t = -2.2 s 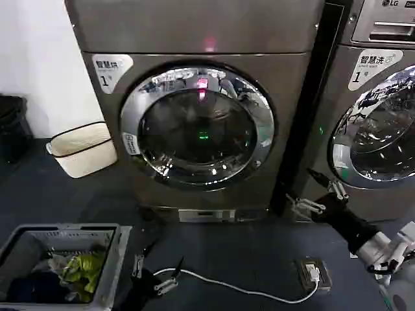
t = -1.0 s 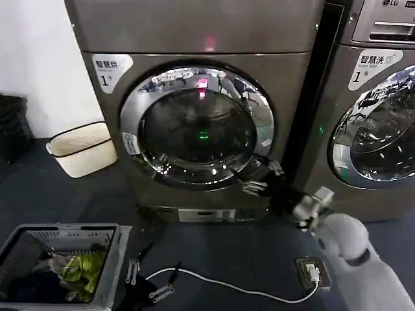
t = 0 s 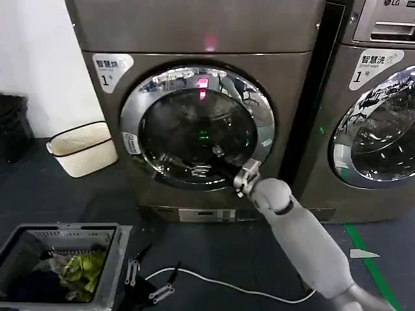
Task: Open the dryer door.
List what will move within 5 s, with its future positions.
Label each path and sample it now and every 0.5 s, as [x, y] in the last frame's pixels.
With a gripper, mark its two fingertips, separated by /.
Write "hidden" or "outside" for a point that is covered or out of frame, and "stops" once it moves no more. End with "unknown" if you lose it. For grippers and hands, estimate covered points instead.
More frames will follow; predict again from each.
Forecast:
round chrome and glass dryer door: [197, 128] [197, 128] [199, 127] [202, 127] [203, 127] [201, 127] [198, 129] [195, 135] [196, 147] [203, 161] [213, 175]
left gripper: [152, 244]/[180, 261] [152, 243]/[180, 261] [151, 242]/[179, 260] [150, 241]/[178, 259] [148, 242]/[176, 260] [147, 242]/[175, 260] [146, 241]/[174, 259] [137, 237]/[165, 255] [118, 225]/[148, 243] [104, 207]/[134, 224] [102, 192]/[132, 208]
right gripper: [200, 144]/[181, 161] [184, 142]/[165, 158] [174, 141]/[153, 157] [165, 141]/[143, 157] [156, 139]/[136, 155] [151, 140]/[131, 157] [142, 143]/[123, 164] [138, 154]/[122, 182] [157, 175]/[149, 211] [193, 198]/[193, 246] [221, 217]/[228, 275]

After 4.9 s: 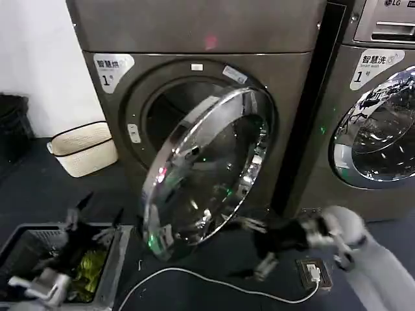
round chrome and glass dryer door: [208, 173] [230, 184] [252, 194] [285, 197] [338, 187] [352, 171] [351, 162] stops
left gripper: [93, 192]/[123, 208] [138, 188]/[166, 208] [184, 184]/[208, 207] [229, 180]/[251, 207] [274, 177]/[294, 208] [296, 172]/[314, 203] [305, 169]/[320, 198] [268, 191]/[275, 219] [220, 220]/[217, 247] [147, 235]/[136, 254] [106, 230]/[98, 244]

